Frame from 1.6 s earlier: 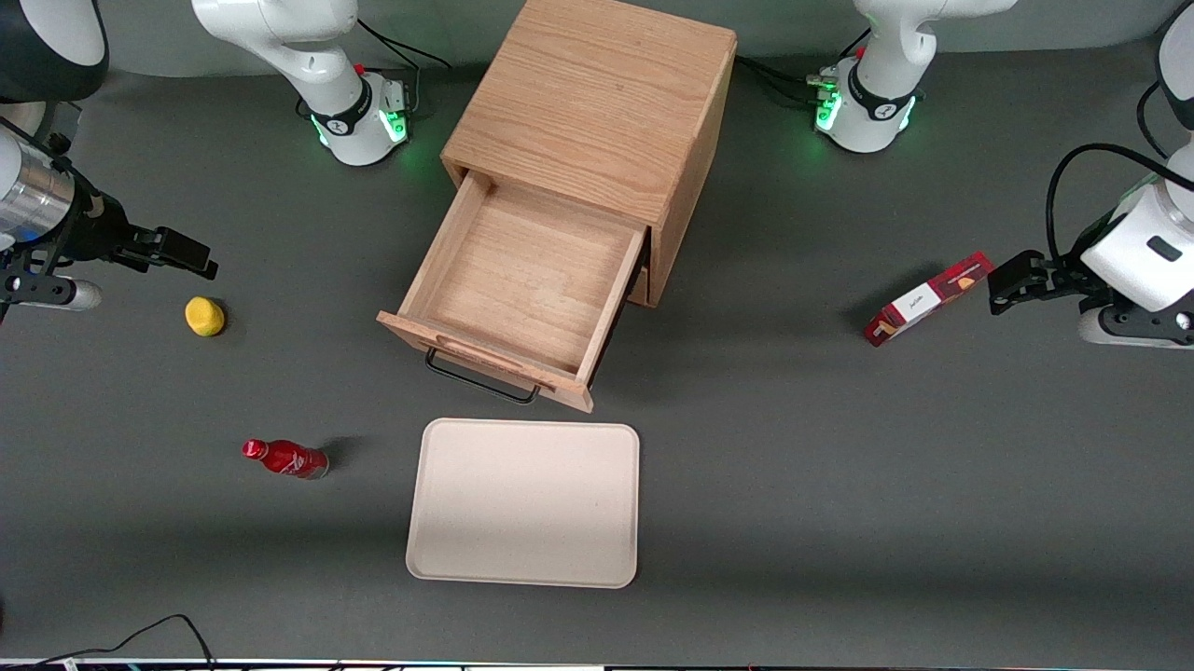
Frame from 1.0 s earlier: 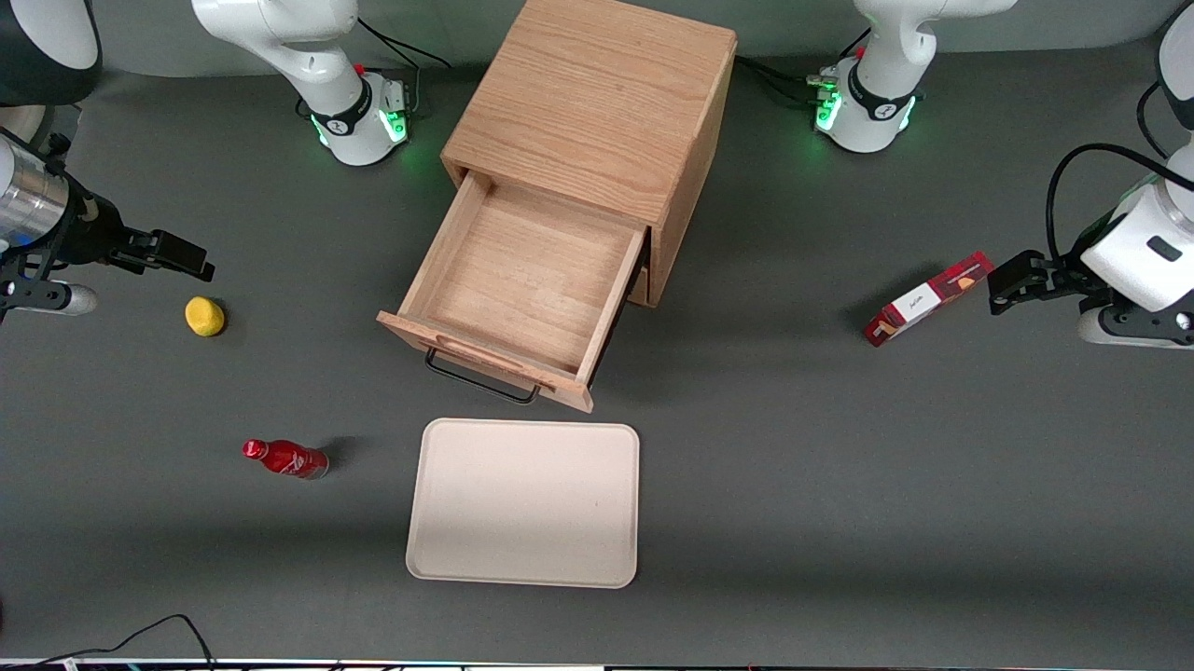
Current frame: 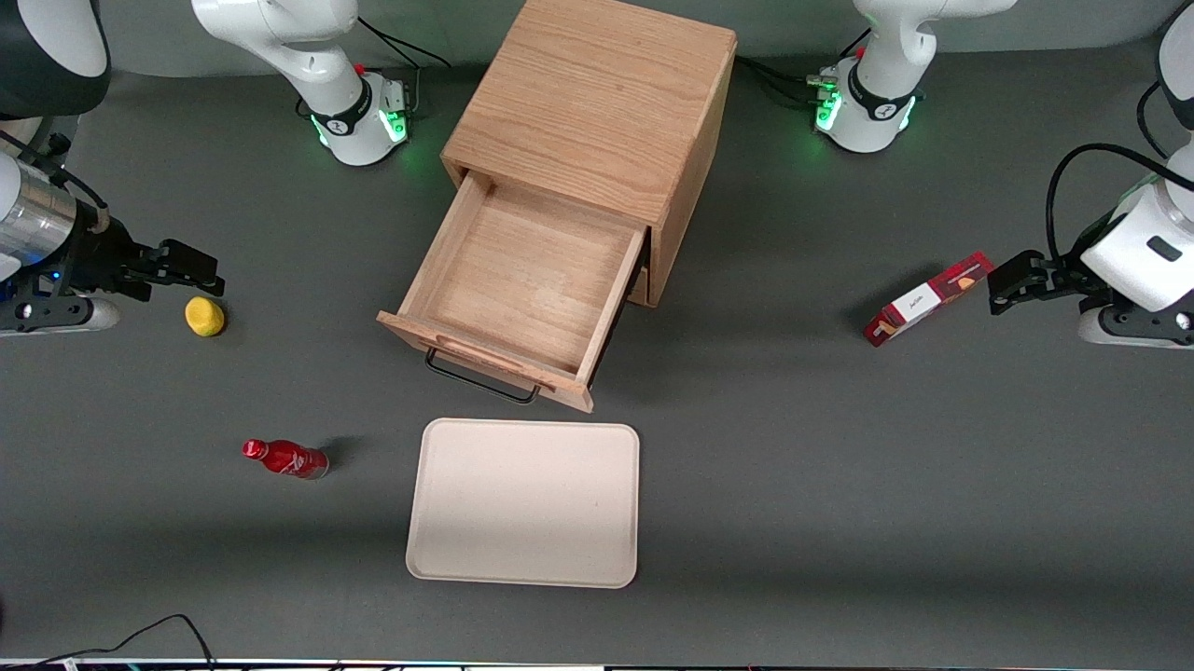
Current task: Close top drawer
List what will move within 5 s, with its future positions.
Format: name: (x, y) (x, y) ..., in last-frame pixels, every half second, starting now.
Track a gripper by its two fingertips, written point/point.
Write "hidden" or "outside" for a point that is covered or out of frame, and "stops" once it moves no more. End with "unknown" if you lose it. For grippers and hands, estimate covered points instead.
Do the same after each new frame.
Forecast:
wooden top drawer: (519, 287) (519, 287) (519, 287) (519, 287) (519, 287) (519, 287) (519, 287) (523, 281) (532, 262) (540, 244) (549, 226)
gripper: (153, 295)/(220, 290) (245, 357)/(312, 323) (336, 406)/(390, 357) (398, 432)/(430, 371) (416, 440)/(443, 381) (436, 433)/(461, 376) (450, 425)/(472, 370) (456, 419)/(477, 365) (470, 408)/(489, 354) (484, 379)/(500, 324) (494, 355)/(509, 300)

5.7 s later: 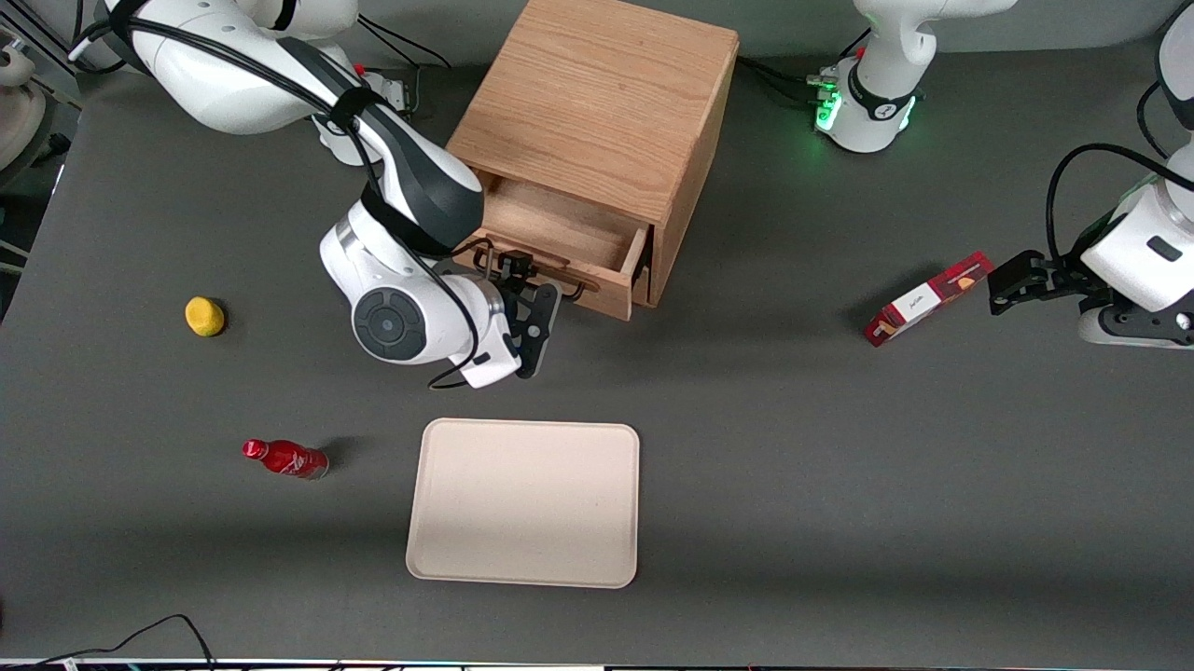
wooden top drawer: (562, 199) (572, 177) (583, 154) stops
gripper: (515, 330)/(531, 275) (526, 304)/(542, 249) (539, 288)/(555, 234) (543, 283)/(560, 229) (543, 279)/(560, 225) (540, 257)/(561, 199) (460, 170)/(523, 132) (230, 228)/(296, 241) (184, 258)/(242, 273) (180, 251)/(234, 265) unknown

